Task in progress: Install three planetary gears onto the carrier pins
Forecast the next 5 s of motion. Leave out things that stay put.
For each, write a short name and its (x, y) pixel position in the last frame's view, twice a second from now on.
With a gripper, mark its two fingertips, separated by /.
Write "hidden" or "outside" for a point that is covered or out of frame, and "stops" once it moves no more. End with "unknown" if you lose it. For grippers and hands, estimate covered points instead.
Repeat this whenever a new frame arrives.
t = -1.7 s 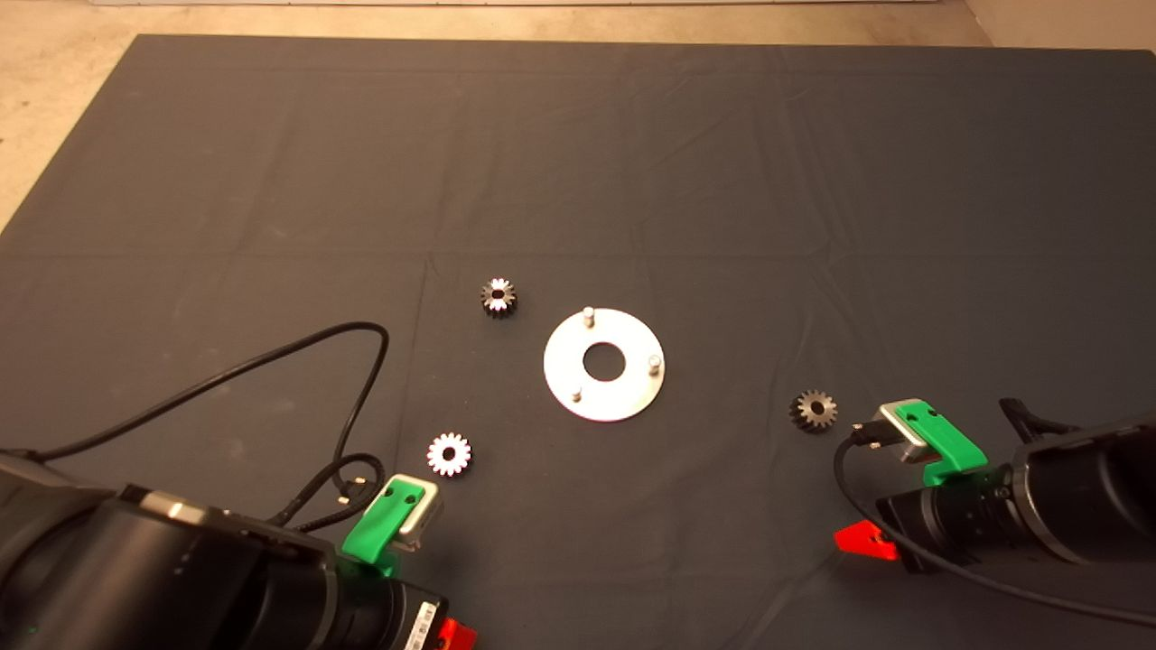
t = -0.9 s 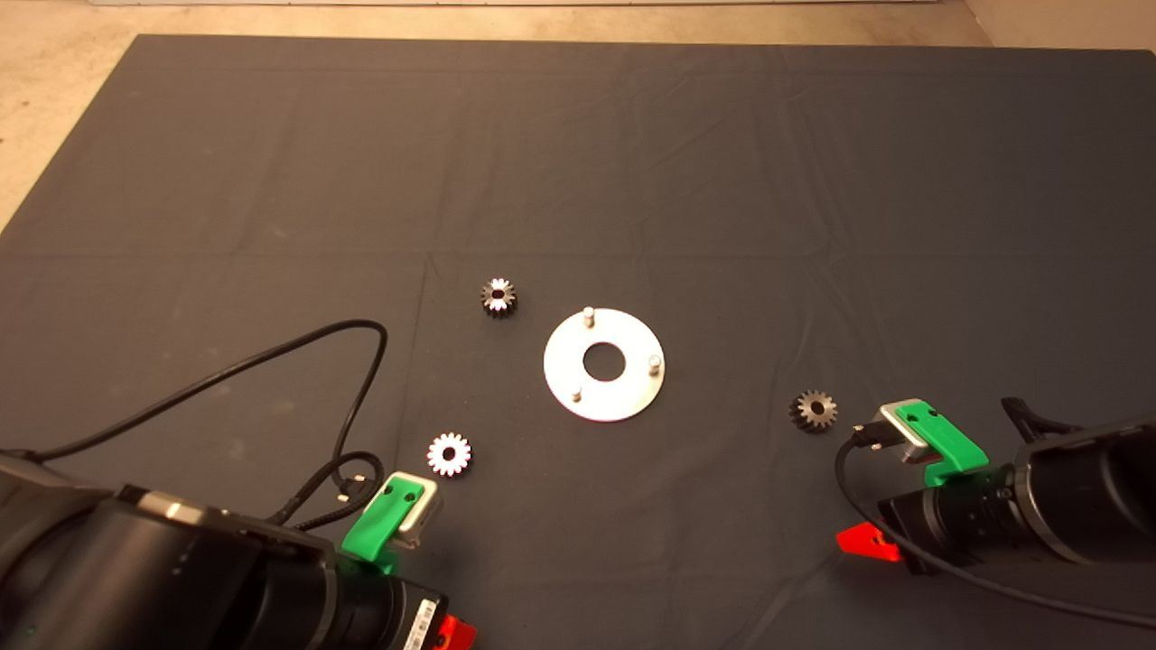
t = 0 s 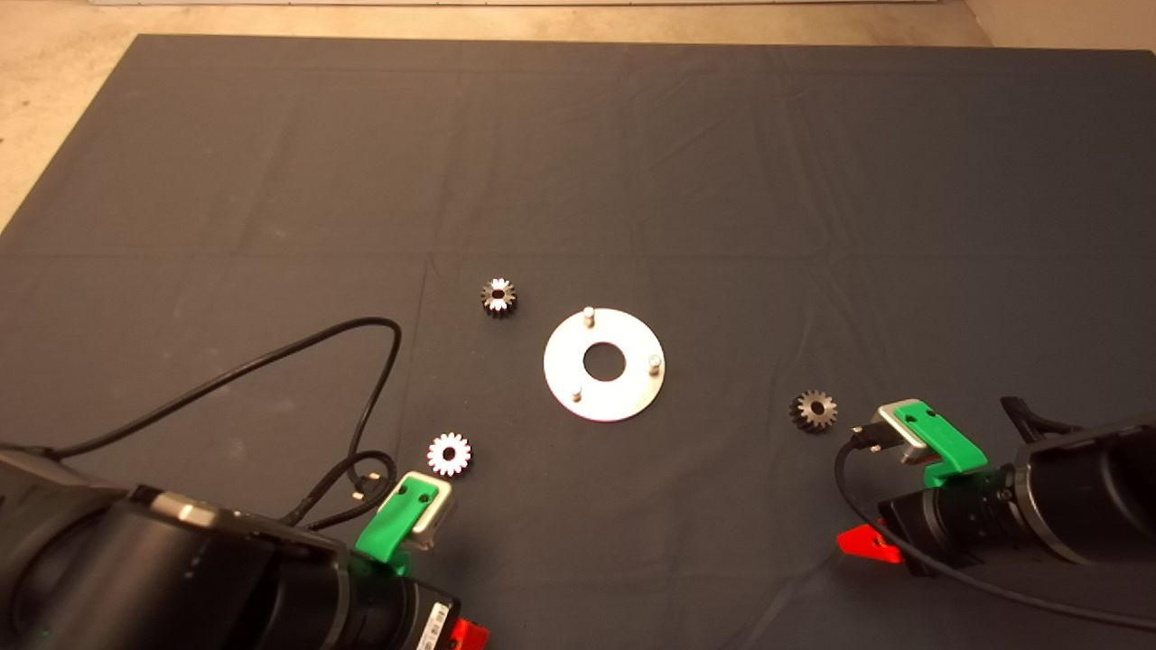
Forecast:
robot's left gripper: (395, 603)/(473, 636) (422, 602)/(499, 640) stops
robot's right gripper: (847, 539)/(912, 520) (843, 519)/(908, 500) (824, 456)/(888, 440) (797, 426)/(858, 414) (778, 426)/(838, 416) (777, 424)/(836, 414) (779, 408)/(838, 398) (782, 403)/(836, 395) (785, 403)/(831, 396) stops

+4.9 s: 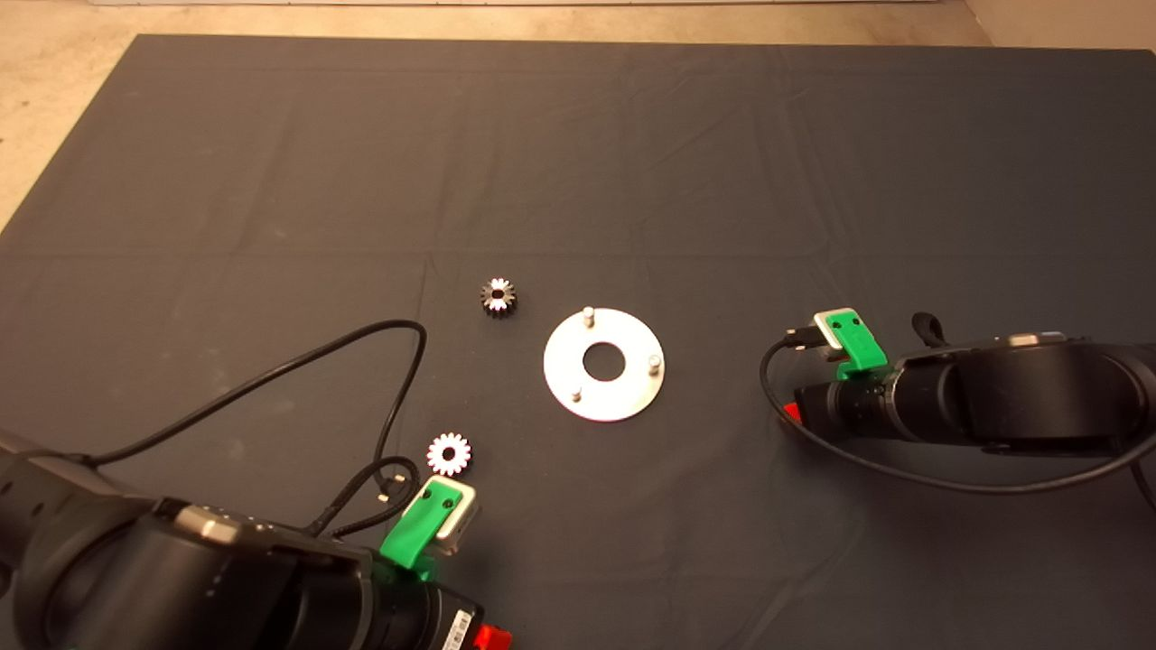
dark metal gear: hidden hidden hidden hidden hidden hidden hidden (688, 352) (674, 361) (659, 350) hidden
robot's right gripper: (787, 409)/(828, 402) (794, 409)/(828, 404) (796, 409)/(827, 404) (797, 409)/(825, 405) (795, 414)/(821, 409) (783, 384)/(809, 379) (701, 358)/(726, 352) (680, 338)/(706, 332) (665, 347)/(691, 341) (648, 339)/(674, 333) (637, 347)/(663, 339)

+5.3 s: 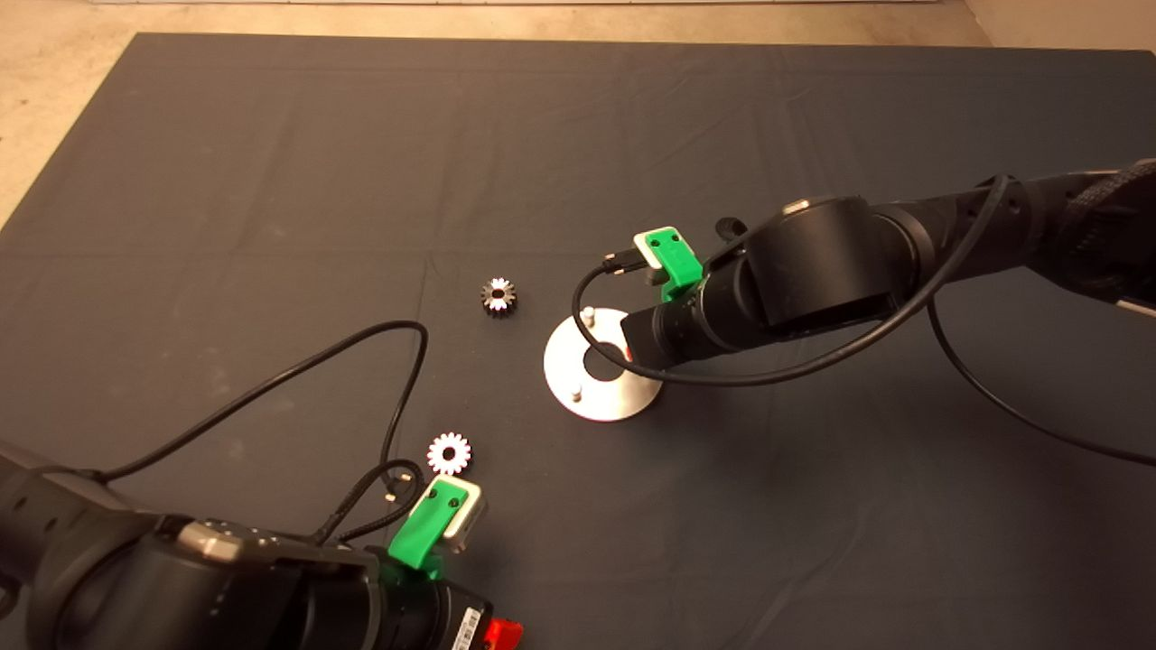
robot's right gripper: (636, 347)/(661, 340) (636, 349)/(662, 341) (636, 350)/(662, 342) (640, 350)/(665, 341) (651, 349)/(676, 341) (653, 360)/(677, 351) (653, 363)/(677, 355) (652, 361)/(677, 353) (652, 360)/(676, 351) (651, 354)/(676, 346) (652, 347)/(676, 340)

